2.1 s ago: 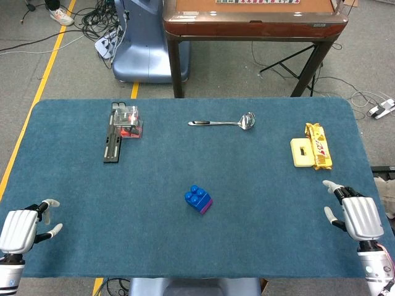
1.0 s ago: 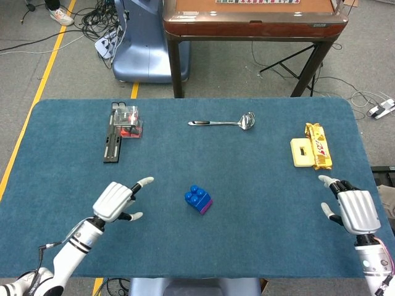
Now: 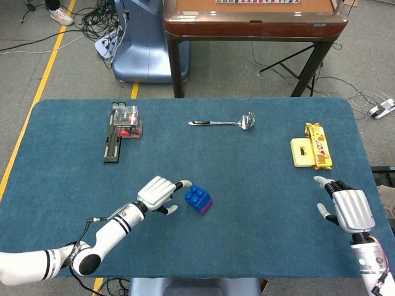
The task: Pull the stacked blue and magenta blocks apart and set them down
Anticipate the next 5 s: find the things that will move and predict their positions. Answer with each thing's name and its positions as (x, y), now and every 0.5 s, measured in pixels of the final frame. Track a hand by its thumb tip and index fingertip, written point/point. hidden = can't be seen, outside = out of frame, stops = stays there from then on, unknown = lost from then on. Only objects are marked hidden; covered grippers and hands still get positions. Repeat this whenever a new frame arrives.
left robot hand: (177, 207)/(191, 184) (180, 209)/(193, 192) (189, 202)/(203, 186) (195, 197)/(208, 187) (194, 197)/(206, 189) (191, 198)/(201, 192) (190, 198)/(201, 192) (185, 215)/(207, 186) (183, 218)/(209, 189) (190, 217)/(215, 191) (192, 216)/(215, 194)
right robot hand: (319, 204)/(315, 178) (317, 205)/(312, 179) (315, 205)/(311, 180) (315, 206)/(311, 181) (314, 206)/(310, 181) stops

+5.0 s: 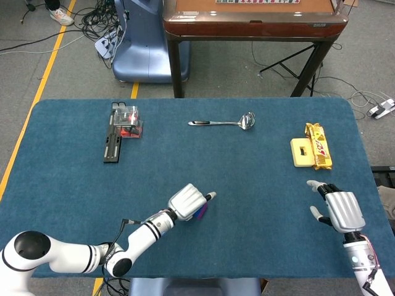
blue toy block: (193, 204) (193, 204) (193, 204) (192, 203) (191, 203) (189, 199) (176, 186) (166, 178) (165, 166) (167, 162) (168, 160)
magenta toy block: (199, 209) (199, 209) (199, 209) (198, 208) (197, 208) (196, 204) (185, 188) (175, 177) (173, 163) (175, 158) (176, 157)
left robot hand: (192, 216)/(215, 194) (191, 215)/(211, 196) (189, 213)/(208, 196) (187, 212)/(205, 196) (186, 212)/(204, 196) (183, 210)/(199, 189) (175, 199)/(182, 175) (170, 190)/(169, 165) (171, 178)/(165, 154) (173, 173)/(166, 149) (175, 171)/(168, 147)
right robot hand: (312, 207)/(308, 182) (312, 208)/(307, 182) (311, 208)/(307, 183) (310, 208)/(306, 183) (309, 207)/(304, 182) (302, 200)/(298, 176) (286, 185)/(280, 161) (263, 175)/(257, 146) (249, 175)/(243, 143) (233, 171)/(226, 140) (213, 169)/(206, 137)

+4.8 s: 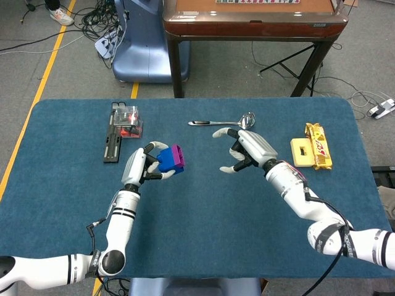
blue toy block: (168, 160) (169, 160) (172, 161) (175, 161) (175, 161) (176, 162) (176, 163) (174, 163) (173, 166) (170, 177) (164, 190)
magenta toy block: (176, 157) (177, 157) (180, 157) (183, 157) (184, 158) (184, 158) (184, 159) (183, 160) (189, 160) (206, 162) (228, 168)
left robot hand: (174, 171)/(167, 147) (175, 171)/(169, 147) (178, 172)/(172, 148) (181, 173)/(175, 148) (181, 173)/(176, 148) (182, 174)/(177, 149) (181, 175)/(176, 150) (179, 175)/(174, 150) (177, 178)/(173, 154) (172, 189)/(171, 165) (165, 202)/(169, 178)
right robot hand: (221, 168)/(214, 136) (200, 170)/(194, 139) (194, 168)/(189, 136) (189, 167)/(184, 134) (187, 168)/(182, 136) (185, 170)/(180, 140) (185, 171)/(181, 145) (185, 171)/(180, 148) (191, 171)/(187, 148) (208, 173)/(203, 151) (228, 179)/(220, 154)

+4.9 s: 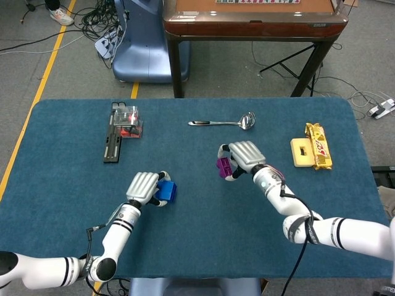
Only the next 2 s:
magenta toy block: (225, 167) (240, 170) (252, 171) stops
left robot hand: (166, 202)/(169, 180) (160, 202)/(167, 169) (125, 199)/(125, 160) (68, 212)/(70, 176) (33, 228)/(32, 191)
right robot hand: (226, 178)/(220, 157) (236, 181)/(223, 143) (266, 179)/(257, 145) (312, 191)/(310, 161) (335, 205)/(335, 176)

